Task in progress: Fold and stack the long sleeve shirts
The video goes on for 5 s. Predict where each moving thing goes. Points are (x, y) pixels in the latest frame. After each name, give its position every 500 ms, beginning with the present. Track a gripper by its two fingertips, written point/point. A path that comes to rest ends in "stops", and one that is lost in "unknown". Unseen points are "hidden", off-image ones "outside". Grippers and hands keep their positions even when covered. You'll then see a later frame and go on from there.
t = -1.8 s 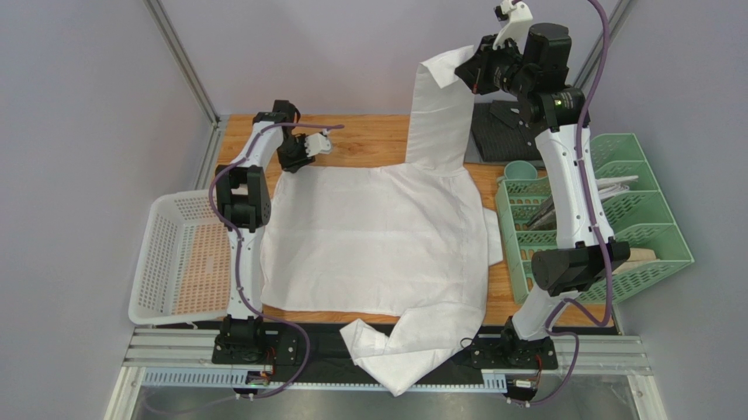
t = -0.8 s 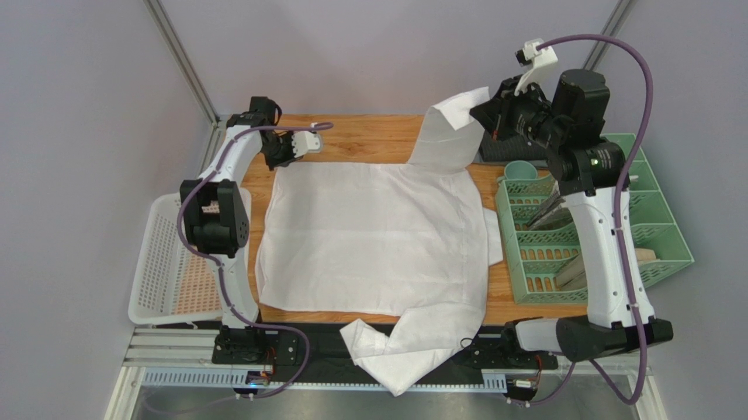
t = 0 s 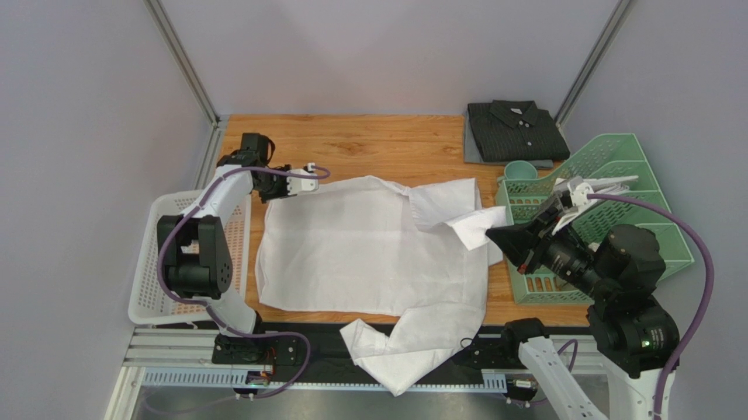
robot's left gripper: (282, 194)/(282, 194) (279, 215)/(279, 215) (282, 207)/(282, 212) (297, 204)/(297, 212) (290, 217)/(290, 218) (283, 215)/(283, 216) (283, 211)/(282, 217) (279, 214)/(279, 214) (281, 210)/(279, 222) (295, 166)/(309, 202) (375, 218)/(383, 258)
robot's right gripper: (488, 229)/(488, 229) (479, 270)/(479, 270) (478, 295)/(478, 295) (483, 294)/(483, 294) (483, 297)/(483, 297) (489, 298)/(489, 298) (487, 293)/(487, 293) (491, 290)/(491, 290) (478, 288)/(478, 288) (436, 247)/(436, 247) (410, 234)/(410, 234)

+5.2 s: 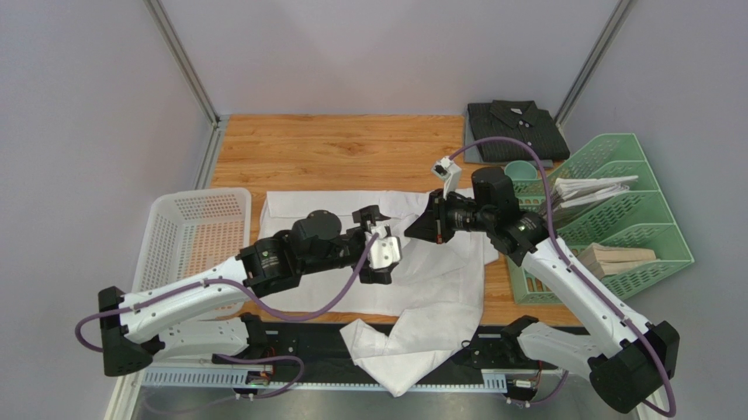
robot's left gripper: (391, 220)/(398, 260) (398, 232)/(398, 232) (370, 248)/(370, 248) (368, 255)/(368, 255) (369, 263)/(369, 263) (363, 234)/(367, 269) (379, 245)/(382, 257) (367, 282)/(367, 282) (376, 318)/(376, 318) (393, 275)/(393, 275) (336, 211)/(336, 211)
robot's right gripper: (405, 234)/(405, 234) (401, 232)/(401, 232) (425, 207)/(437, 200) (416, 230)/(426, 211) (391, 255)/(390, 242) (388, 254)/(388, 254) (388, 249)/(388, 249) (417, 242)/(427, 214) (427, 208)/(434, 204) (428, 213)/(433, 211) (430, 206)/(441, 200)

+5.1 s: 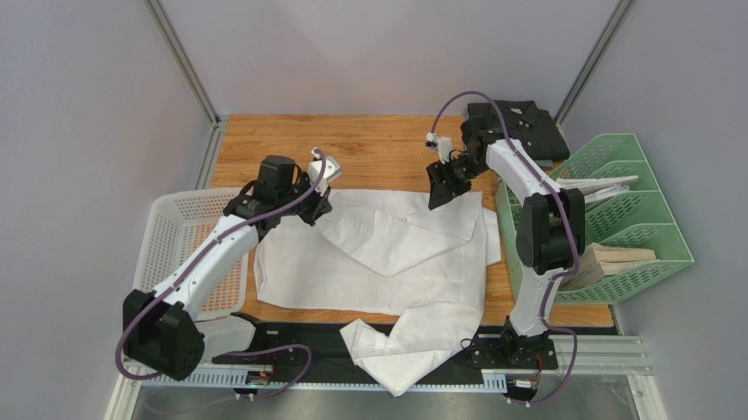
white long sleeve shirt: (381, 264) (381, 262) (381, 262) (381, 260) (380, 246) (379, 221) stops
robot's left gripper: (331, 208)/(331, 208) (310, 205)/(310, 205) (295, 212)/(301, 214) (288, 213)/(312, 225) (293, 206)/(313, 215) (292, 190)/(312, 204) (325, 268)/(326, 297) (324, 261)/(325, 294) (325, 262)/(326, 293) (353, 276)/(356, 302) (366, 293)/(369, 313)
robot's right gripper: (431, 209)/(441, 203) (440, 229)/(450, 223) (446, 221)/(455, 215) (447, 232)/(457, 226) (444, 210)/(454, 205) (444, 200)/(455, 188) (449, 317)/(445, 294) (430, 313)/(429, 307) (431, 266)/(431, 266) (446, 248)/(446, 248) (456, 249)/(456, 249)

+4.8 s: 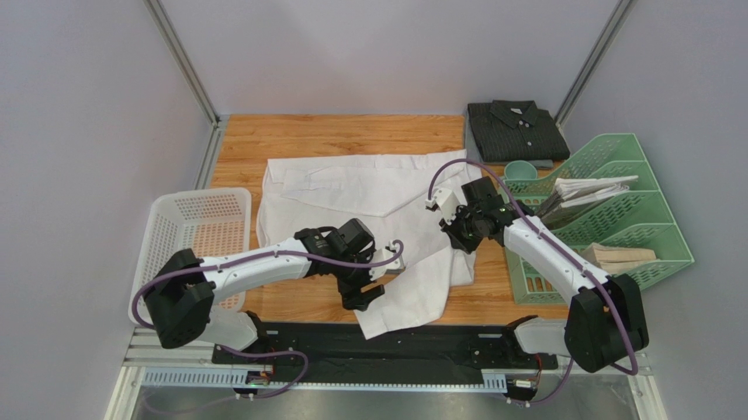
white long sleeve shirt: (378, 219) (378, 219) (377, 216) (380, 220) (380, 220) (381, 220) (385, 216) (383, 206) (376, 198) stops
robot's left gripper: (362, 286)/(366, 310) (374, 296)/(374, 296) (392, 264)/(392, 264) (347, 266)/(346, 287) (293, 253)/(295, 270) (279, 252)/(279, 262) (277, 260)/(277, 260) (280, 213)/(280, 213) stops
robot's right gripper: (454, 246)/(454, 246) (454, 249)/(454, 249) (452, 248)/(452, 248) (457, 248)/(457, 248) (464, 257)/(464, 257) (472, 266)/(472, 266) (481, 267)/(481, 267) (466, 195)/(466, 195) (449, 149)/(449, 149) (443, 146)/(443, 146) (435, 152)/(435, 152)

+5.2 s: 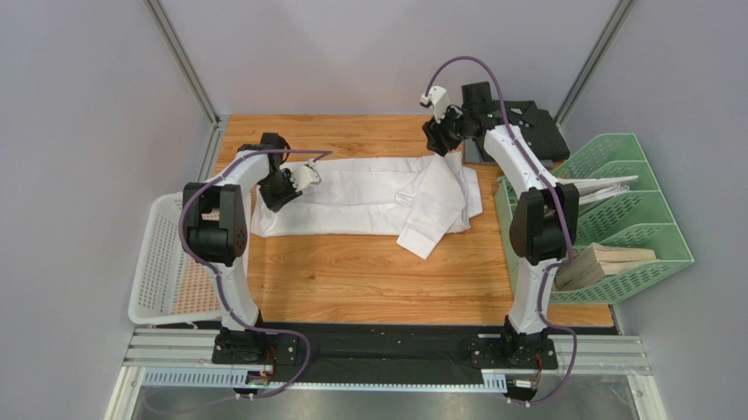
robot's left gripper: (275, 207)/(277, 212) (284, 194)/(290, 201) (284, 210)/(290, 216) (282, 212)/(288, 218) (278, 220)/(278, 220) (276, 218)/(278, 220) (283, 205)/(289, 211) (316, 197)/(324, 206) (307, 189)/(318, 199) stops
robot's right gripper: (429, 149)/(439, 136) (472, 206)/(476, 203) (463, 232)/(466, 230) (459, 223)/(462, 221) (475, 221)/(475, 221) (474, 222)/(477, 220) (461, 204)/(466, 201) (429, 235)/(439, 223) (412, 257)/(420, 244) (415, 221)/(415, 221) (417, 159)/(417, 159)

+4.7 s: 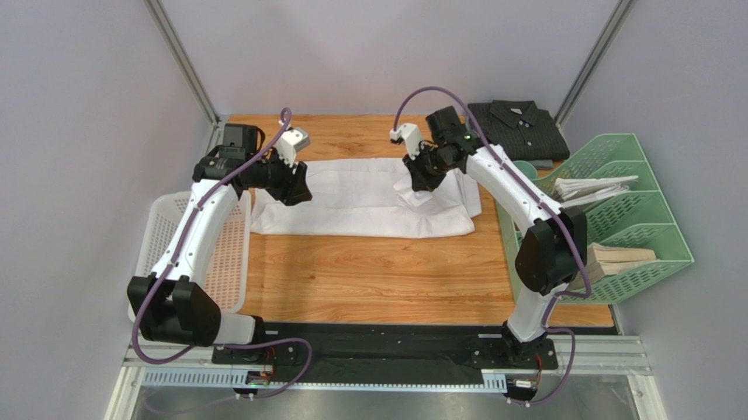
robot's left gripper: (301, 187)/(312, 197) (306, 181)/(317, 191) (320, 148)/(332, 156) (365, 143)/(377, 143) (376, 139)/(379, 138) (366, 99)/(366, 99) (361, 102)/(361, 102) (332, 194)/(332, 194) (309, 190)/(309, 190) (297, 176)/(292, 194) (287, 140)/(301, 166)
robot's right gripper: (414, 190)/(414, 190) (424, 137)/(424, 137) (407, 128)/(407, 128) (384, 142)/(384, 142) (385, 144)/(385, 144) (403, 150)/(415, 144) (418, 194)/(423, 193) (441, 209)/(444, 208) (449, 226)/(451, 225) (449, 222)/(451, 221) (446, 212)/(448, 212)

